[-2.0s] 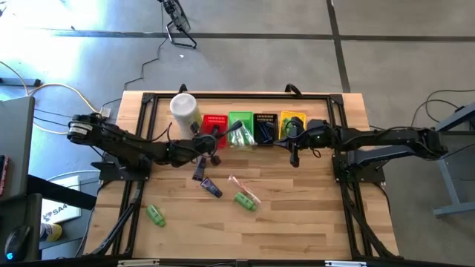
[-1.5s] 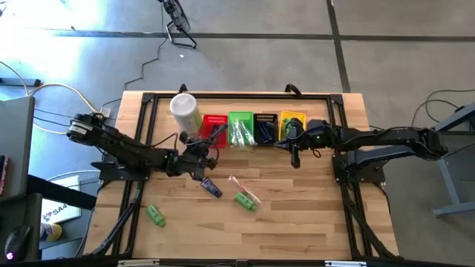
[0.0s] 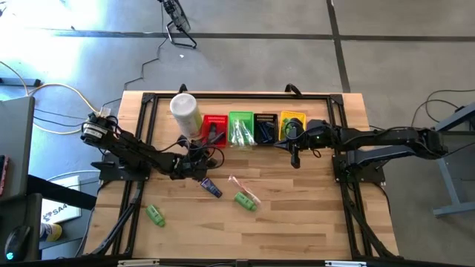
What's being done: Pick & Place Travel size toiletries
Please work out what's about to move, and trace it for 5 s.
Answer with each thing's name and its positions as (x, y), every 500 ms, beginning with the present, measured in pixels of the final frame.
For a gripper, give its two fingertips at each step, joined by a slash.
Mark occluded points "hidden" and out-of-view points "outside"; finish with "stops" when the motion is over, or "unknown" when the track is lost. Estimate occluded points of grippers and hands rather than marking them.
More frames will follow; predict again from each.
robot's left gripper: (207, 137)/(211, 140) (218, 139)/(219, 141) (231, 151)/(231, 151) (235, 160)/(236, 161) (237, 153)/(237, 153) (237, 153)/(237, 153) (227, 157)/(227, 157) (213, 161)/(213, 161) (209, 158)/(209, 159) (206, 162)/(206, 163) (201, 160)/(201, 160)

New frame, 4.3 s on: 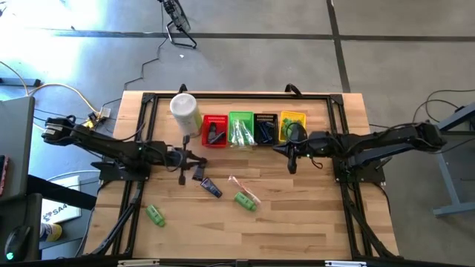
robot's left gripper: (208, 162)/(208, 162) (203, 160)/(202, 161) (196, 159)/(196, 159) (192, 158)/(192, 158) stops
robot's right gripper: (272, 148)/(272, 148) (272, 146)/(272, 146) (268, 147)/(268, 147) (257, 153)/(257, 152) (248, 158)/(248, 158) (244, 171)/(244, 171) (235, 173)/(235, 173) (233, 179)/(235, 168) (235, 184)/(239, 174) (239, 187)/(242, 177) (243, 181)/(248, 172)

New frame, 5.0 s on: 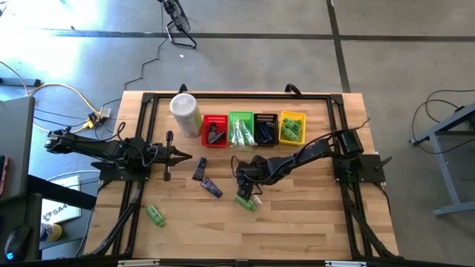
toothbrush in clear wrapper: (248, 191) (251, 185) (253, 179) (254, 171) (248, 151) (246, 140) (244, 135) (244, 134) (244, 131) stops
robot's right gripper: (243, 181)/(248, 172) (244, 179)/(249, 172) (246, 177)/(247, 175) (242, 174)/(243, 174) (238, 146)/(238, 145) (235, 128)/(235, 127) (235, 120)/(235, 120) (233, 121)/(234, 120) (237, 121)/(238, 121) (234, 122)/(240, 118) (243, 125)/(247, 121)

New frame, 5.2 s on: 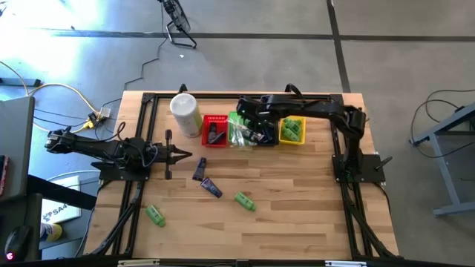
robot's right gripper: (252, 127)/(255, 123) (260, 135)/(261, 132) (260, 138)/(261, 135) (260, 140)/(261, 133) (258, 140)/(259, 131) (259, 138)/(260, 132) (262, 134)/(263, 131) (259, 137)/(261, 135) (257, 140)/(257, 140) (256, 133)/(256, 133) (242, 135)/(246, 130)

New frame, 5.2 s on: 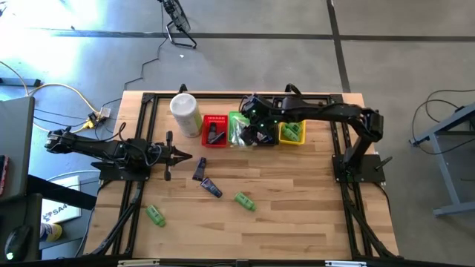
robot's right gripper: (242, 135)/(247, 129) (264, 127)/(264, 127) (264, 130)/(264, 130) (259, 133)/(259, 133) (246, 136)/(246, 136) (244, 125)/(244, 125) (251, 131)/(251, 131) (250, 146)/(250, 146) (248, 162)/(248, 162) (247, 187)/(247, 187) (243, 193)/(243, 193)

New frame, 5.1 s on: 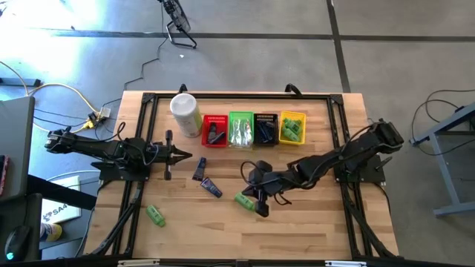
robot's right gripper: (243, 193)/(243, 192) (244, 197)/(244, 197) (249, 194)/(249, 193) (248, 198)/(252, 185) (245, 202)/(250, 187) (244, 207)/(248, 192) (243, 206)/(246, 190) (242, 207)/(245, 192) (243, 205)/(246, 194) stops

